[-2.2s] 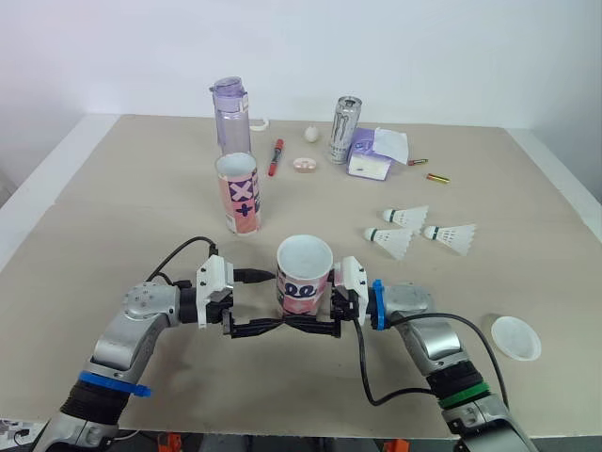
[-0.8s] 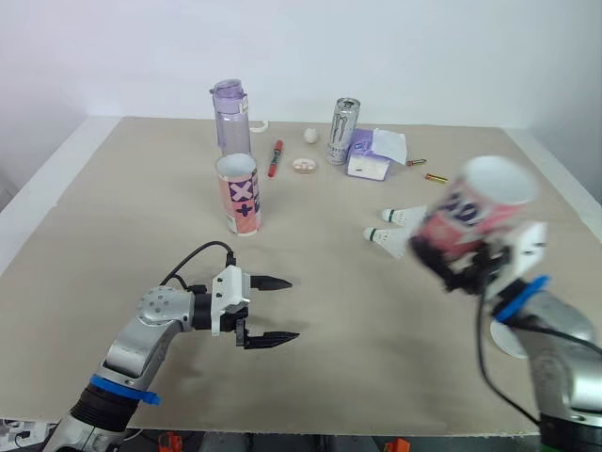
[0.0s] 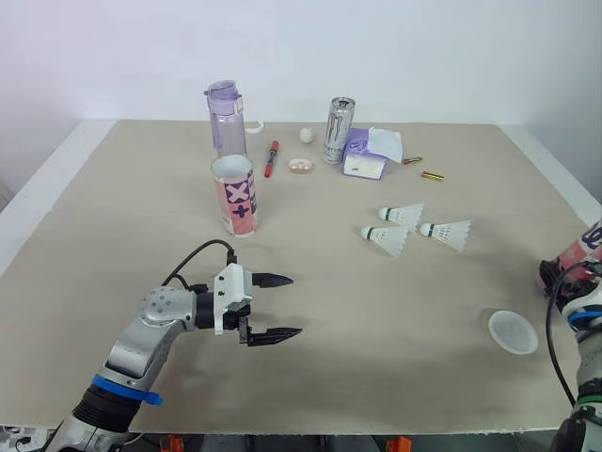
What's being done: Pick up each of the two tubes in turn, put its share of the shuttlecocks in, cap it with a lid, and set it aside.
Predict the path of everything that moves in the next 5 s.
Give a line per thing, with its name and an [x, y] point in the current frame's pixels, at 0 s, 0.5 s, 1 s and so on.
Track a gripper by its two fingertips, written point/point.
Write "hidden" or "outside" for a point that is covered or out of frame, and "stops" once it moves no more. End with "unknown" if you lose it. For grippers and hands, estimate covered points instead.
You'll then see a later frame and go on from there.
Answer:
pink capped tube with purple lettering: [576, 256] [576, 262] [576, 274] stops
left gripper: [293, 281]/[303, 330] [293, 281]/[303, 330] [295, 281]/[304, 330] [289, 273]/[300, 318] [250, 251]/[273, 283] [222, 232]/[252, 250] [222, 220]/[250, 235] [227, 213]/[253, 229] [234, 208]/[259, 223] [238, 204]/[262, 219] [243, 207]/[264, 222]
right gripper: [568, 250]/[541, 263] [565, 257]/[535, 271] [575, 271]/[541, 285] [514, 259]/[474, 276] [409, 236]/[386, 265] [340, 220]/[329, 257] [337, 215]/[325, 251] [340, 212]/[325, 247] [345, 211]/[328, 247] [350, 212]/[332, 247] [352, 213]/[333, 249]

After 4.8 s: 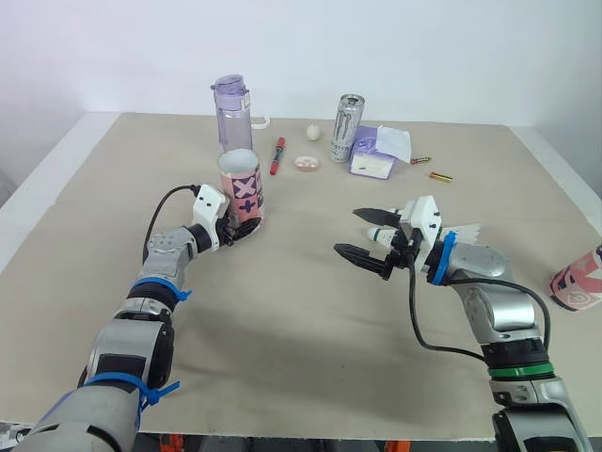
pink tube with purple X pattern: [242, 190] [252, 195] [283, 256] [297, 267] [309, 275] [311, 275] [314, 276] [316, 276] [317, 271] stops
white shuttlecock: [390, 241] [390, 241] [390, 241] [390, 241] [390, 241] [391, 239] [391, 237] [391, 235] [390, 210] [373, 217] [357, 239]
left gripper: [240, 204]/[262, 218] [248, 211]/[267, 227] [276, 265]/[279, 293] [283, 276]/[285, 303] [290, 284]/[287, 311] [291, 284]/[288, 310] [293, 283]/[289, 309] [294, 282]/[291, 309] [297, 280]/[294, 306] stops
right gripper: [353, 211]/[334, 247] [351, 217]/[332, 253] [344, 252]/[332, 299] [343, 266]/[333, 313] [357, 264]/[342, 307] [366, 253]/[354, 283] [375, 242]/[366, 260] [384, 231]/[377, 236] [381, 217]/[374, 223] [365, 230]/[357, 239] [355, 224]/[346, 256]

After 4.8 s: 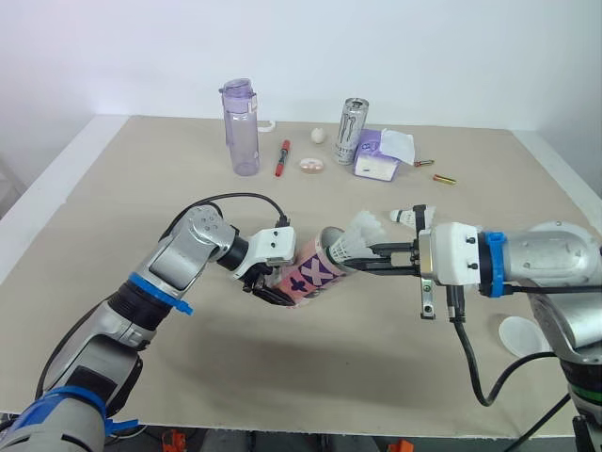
white shuttlecock: hidden hidden [453, 236] [453, 236] [453, 236] [448, 234] [431, 195] [407, 178] [371, 230] hidden hidden
right gripper: [350, 250]/[342, 263] [362, 186]/[352, 246] [489, 227]/[452, 237] [483, 234]/[449, 244] [460, 234]/[428, 244] [444, 236]/[435, 240] [427, 206]/[420, 211] [406, 193]/[401, 201] [369, 236]/[366, 253] [360, 218]/[362, 260] [422, 216]/[402, 234]

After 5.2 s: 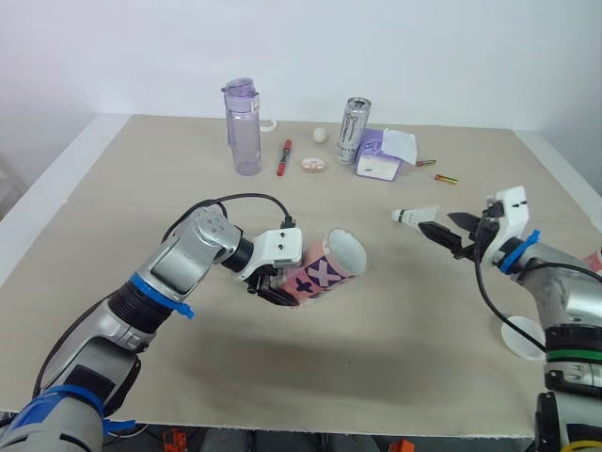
pink tube with purple X pattern: [322, 267] [318, 267] [317, 267] [318, 267] [318, 267] [321, 267] [322, 267] [324, 265] [318, 263] [323, 260] [337, 251]
white shuttlecock: [409, 218] [409, 218] [409, 218] [419, 202] [379, 218] [350, 242] [344, 252] [343, 252] hidden [337, 245] [343, 235]
left gripper: [302, 278]/[299, 304] [299, 279]/[296, 305] [298, 279]/[295, 305] [299, 279]/[296, 305] [299, 279]/[296, 305] [302, 279]/[299, 305] [304, 278]/[301, 304] [305, 276]/[302, 303] [302, 274]/[300, 301] [307, 272]/[307, 299] [329, 264]/[334, 292]
right gripper: [447, 215]/[418, 224] [424, 217]/[397, 224] [401, 218]/[392, 221] [410, 202]/[403, 204] [376, 230]/[371, 239] [345, 236]/[352, 265] [368, 204]/[369, 243] [331, 255]/[335, 261] [313, 253]/[316, 259] [343, 226]/[345, 230] [390, 238]/[389, 243]

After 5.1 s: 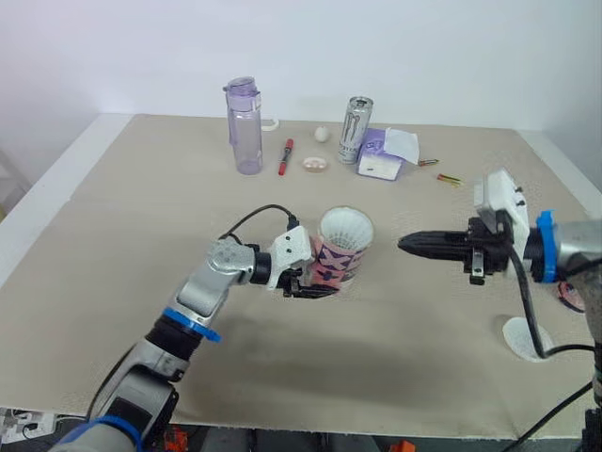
pink tube with purple X pattern: [340, 250] [343, 269] [345, 276] stops
white shuttlecock: [344, 233] [345, 251] [349, 260] [349, 260] [348, 260] [345, 258] [345, 258] [347, 259] [349, 259] hidden hidden
white round plastic lid: [527, 338] [527, 338] [527, 338] [527, 338] [526, 337] [520, 332] [502, 328] [433, 274] [382, 242] [365, 249] [352, 254]
left gripper: [333, 262]/[340, 290] [342, 279]/[348, 310] [343, 283]/[348, 316] stops
right gripper: [399, 240]/[398, 246] [438, 264]/[432, 278] [496, 283]/[481, 314] [516, 287]/[506, 322] [513, 291]/[514, 329] [501, 301]/[503, 322] [493, 305]/[493, 311] [424, 247]/[424, 254] [370, 214]/[371, 221] [350, 224]/[353, 231] [335, 231]/[338, 238]

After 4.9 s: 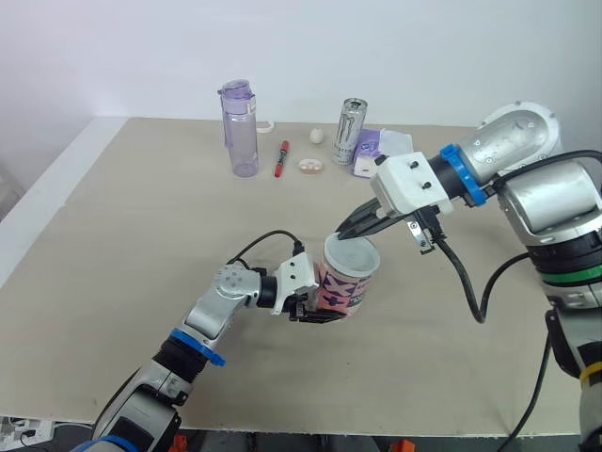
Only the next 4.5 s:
white round plastic lid: [352, 254] [351, 253] [350, 251] [352, 252] [353, 252] [350, 251] [350, 250] [347, 247] [343, 244] [343, 244]
left gripper: [342, 282]/[347, 315] [342, 282]/[347, 314] [341, 282]/[346, 314] [341, 282]/[346, 314] [341, 282]/[346, 314] [340, 281]/[345, 313] [339, 280]/[344, 312] [336, 276]/[341, 308] [330, 271]/[336, 309] [312, 263]/[320, 306]
right gripper: [335, 232]/[338, 238] [334, 230]/[337, 236] [334, 228]/[337, 234] [334, 223]/[346, 245] [335, 201]/[345, 230] [336, 230]/[340, 243] [337, 245]/[339, 251] [382, 236]/[382, 241] [395, 256]/[390, 279] [359, 270]/[349, 306]

